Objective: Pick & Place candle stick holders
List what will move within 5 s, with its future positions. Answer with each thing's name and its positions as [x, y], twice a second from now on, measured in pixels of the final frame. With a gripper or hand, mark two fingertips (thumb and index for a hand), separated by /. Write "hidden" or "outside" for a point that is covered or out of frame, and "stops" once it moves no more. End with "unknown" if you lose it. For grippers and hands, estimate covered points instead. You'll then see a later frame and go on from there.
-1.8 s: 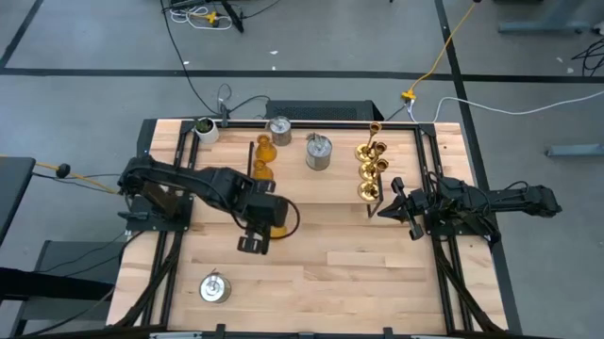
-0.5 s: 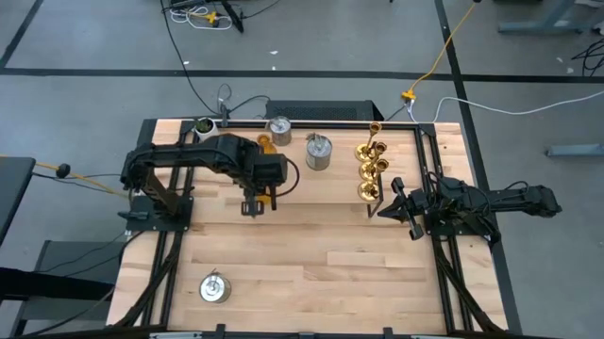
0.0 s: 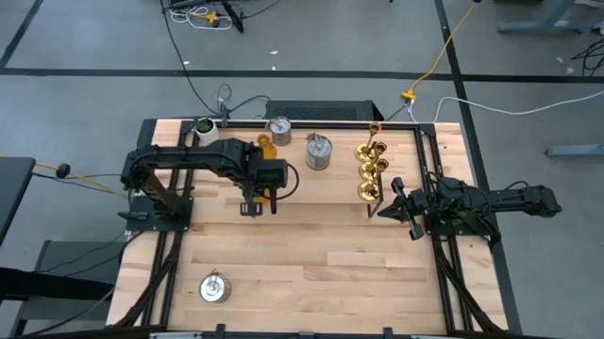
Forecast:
robot's left gripper: [260, 184]/[260, 187] [260, 182]/[260, 186] [260, 182]/[260, 187] [260, 181]/[260, 188] [258, 180]/[257, 191] [256, 178]/[256, 189] [256, 170]/[255, 181] [251, 140]/[252, 150] [246, 111]/[248, 120] [254, 95]/[257, 108] [244, 84]/[249, 99]

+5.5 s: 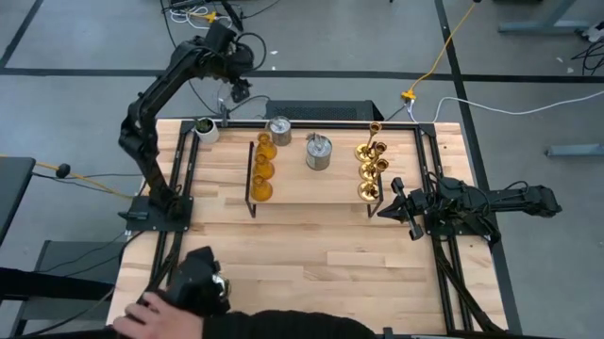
human hand: [142, 337]/[114, 323] [159, 337]/[125, 319] [174, 337]/[143, 317] [196, 337]/[167, 326] [202, 337]/[186, 322] [208, 337]/[205, 319] [214, 336]/[221, 316] [218, 336]/[227, 314] [222, 336]/[234, 312] stops
robot's left gripper: [246, 73]/[251, 86] [256, 74]/[261, 86] [264, 78]/[271, 93] [270, 87]/[282, 102] [273, 97]/[287, 111] [274, 104]/[288, 119] [277, 114]/[291, 128] [277, 115]/[291, 130] [277, 115]/[290, 130] [277, 116]/[290, 132] [279, 111]/[292, 127]

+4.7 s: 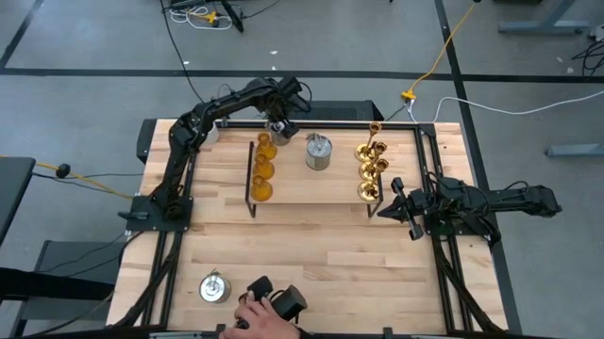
silver tin candle holder: [280, 131] [280, 131] [280, 131] [280, 131] [280, 131] [280, 130] [277, 125] [276, 112] [280, 101] [289, 99] [296, 110]
human hand: [222, 335]/[235, 311] [221, 333]/[237, 306] [220, 334]/[237, 305] [220, 335]/[238, 305] [220, 336]/[238, 305] [219, 336]/[237, 306] [217, 336]/[234, 308] [213, 336]/[225, 316] [214, 337]/[213, 326] [219, 337]/[214, 330] [235, 337]/[240, 324]
robot's left gripper: [278, 116]/[290, 132] [278, 114]/[290, 130] [277, 115]/[288, 132] [274, 121]/[286, 138] [275, 123]/[286, 139] [275, 123]/[286, 138] [272, 119]/[283, 134] [272, 112]/[283, 127] [277, 92]/[290, 108] [281, 86]/[294, 104] [285, 94]/[297, 114]

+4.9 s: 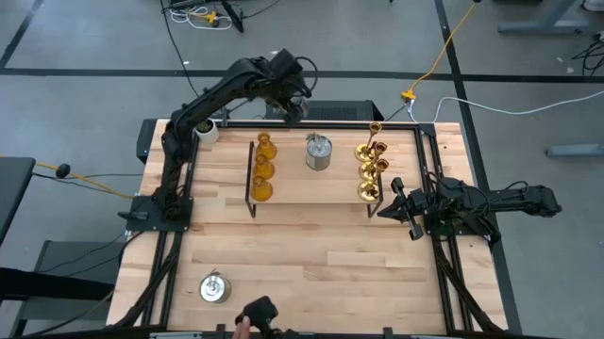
silver tin candle holder: [296, 107] [296, 121] [296, 132] [296, 143] [297, 153] [302, 161] [307, 169] [309, 173] stops
robot's left gripper: [286, 93]/[299, 112] [287, 104]/[295, 126] [292, 116]/[298, 141] [290, 124]/[295, 149] [291, 136]/[294, 161] [297, 147]/[300, 172] [304, 155]/[306, 179] stops

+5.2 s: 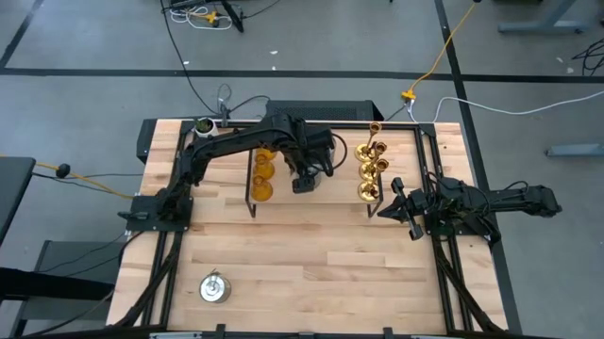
silver tin candle holder: [309, 175] [310, 175] [310, 175] [309, 175] [308, 175] [308, 174] [309, 174] [314, 175] [319, 175] stops
robot's left gripper: [307, 159]/[309, 182] [308, 159]/[311, 182] [307, 158]/[309, 182] [307, 156]/[309, 181] [304, 157]/[306, 182] [299, 155]/[301, 180] [296, 157]/[296, 174] [296, 161]/[296, 170] [304, 160]/[303, 168] [309, 164]/[309, 172] [304, 161]/[303, 178]

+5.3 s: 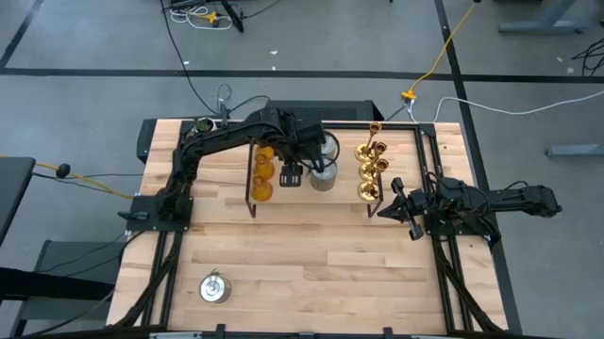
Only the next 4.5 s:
robot's left gripper: [299, 155]/[299, 170] [305, 163]/[305, 165] [312, 166]/[312, 166] [319, 166]/[319, 167] [320, 166]/[320, 166] [317, 154]/[317, 154] [320, 141]/[320, 142] [321, 142]/[321, 143] [321, 146]/[321, 146] [321, 147]/[321, 148]

